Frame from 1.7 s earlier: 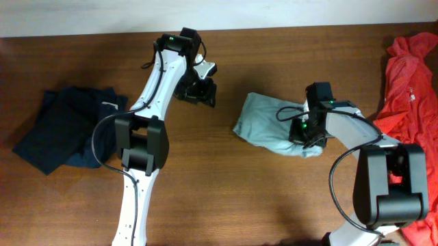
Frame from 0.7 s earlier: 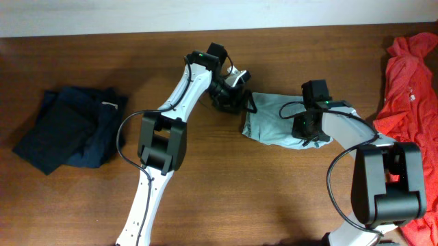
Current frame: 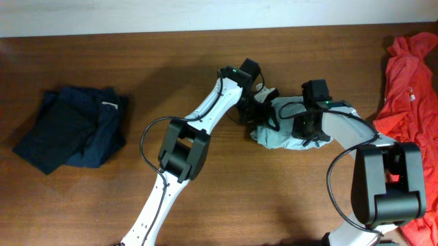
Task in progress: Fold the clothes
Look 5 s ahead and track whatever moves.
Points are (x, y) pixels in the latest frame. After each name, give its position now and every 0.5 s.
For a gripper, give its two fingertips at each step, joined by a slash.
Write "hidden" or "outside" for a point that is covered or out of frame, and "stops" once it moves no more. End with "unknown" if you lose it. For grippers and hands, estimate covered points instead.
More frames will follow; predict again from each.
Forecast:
light blue folded garment: (291, 123) (268, 109) (246, 94) (212, 82) (133, 88) (78, 99) (64, 114) (58, 127) (52, 133) (48, 136) (47, 136)
robot's left gripper: (272, 129)/(280, 129) (268, 128)/(270, 128) (242, 113)/(244, 113) (201, 83)/(203, 83) (131, 80)/(133, 79) (71, 101)/(73, 99) (54, 124)/(56, 122) (43, 147)/(45, 144) (19, 157)/(37, 134) (8, 120)/(8, 120) (64, 136)/(64, 136)
robot's right gripper: (306, 134)/(306, 134) (306, 137)/(306, 137) (310, 123)/(310, 123) (310, 126)/(310, 126) (310, 126)/(310, 126) (310, 125)/(310, 125) (311, 118)/(312, 118) (312, 119)/(312, 119) (312, 119)/(312, 119) (312, 119)/(312, 119) (306, 123)/(306, 124)

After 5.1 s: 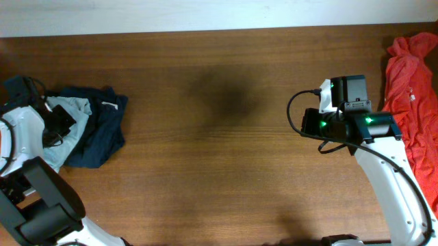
robot's left gripper: (65, 133)/(65, 133) (80, 80)/(89, 79) (83, 100)/(131, 114) (84, 104)/(131, 118) stops
robot's right gripper: (306, 124)/(306, 124) (311, 104)/(312, 104) (313, 103)/(353, 98) (305, 99)/(344, 96) (298, 108)/(335, 105) (337, 121)/(386, 118) (328, 153)/(371, 153) (317, 168)/(354, 169) (311, 174)/(347, 175) stops

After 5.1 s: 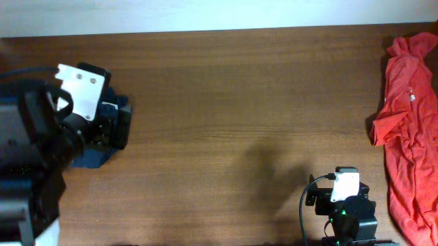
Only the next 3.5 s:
robot's left gripper: (78, 94)/(127, 108) (91, 128)/(135, 137) (110, 162)/(149, 168) (115, 164)/(152, 169) stops

